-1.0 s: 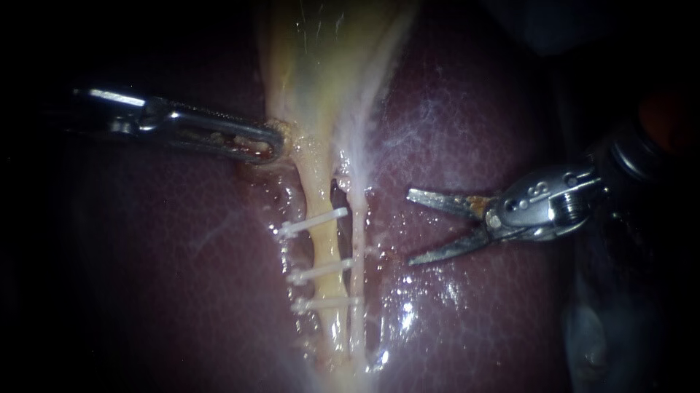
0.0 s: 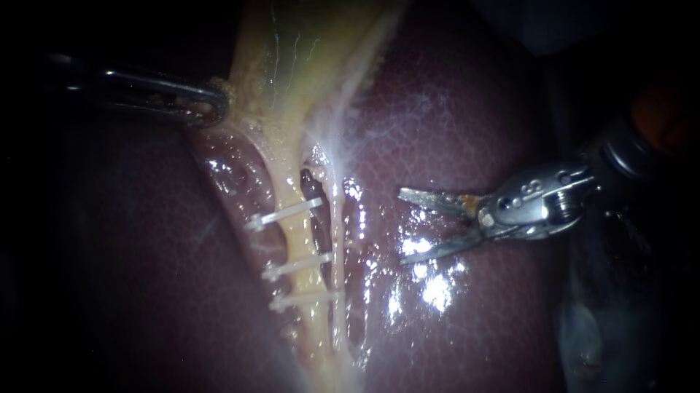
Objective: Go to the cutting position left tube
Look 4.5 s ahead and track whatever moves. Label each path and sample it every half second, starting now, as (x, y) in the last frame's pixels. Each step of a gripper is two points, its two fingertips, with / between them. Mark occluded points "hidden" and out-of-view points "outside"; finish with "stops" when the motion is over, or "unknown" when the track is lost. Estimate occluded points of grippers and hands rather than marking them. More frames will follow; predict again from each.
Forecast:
right gripper: (398, 193)/(400, 261) (370, 201)/(374, 257) (345, 209)/(349, 255) (332, 218)/(334, 261) (327, 222)/(324, 261) (316, 226)/(308, 260) (287, 236)/(278, 272) (241, 243)/(256, 277) (224, 238)/(249, 281) (214, 234)/(241, 282)

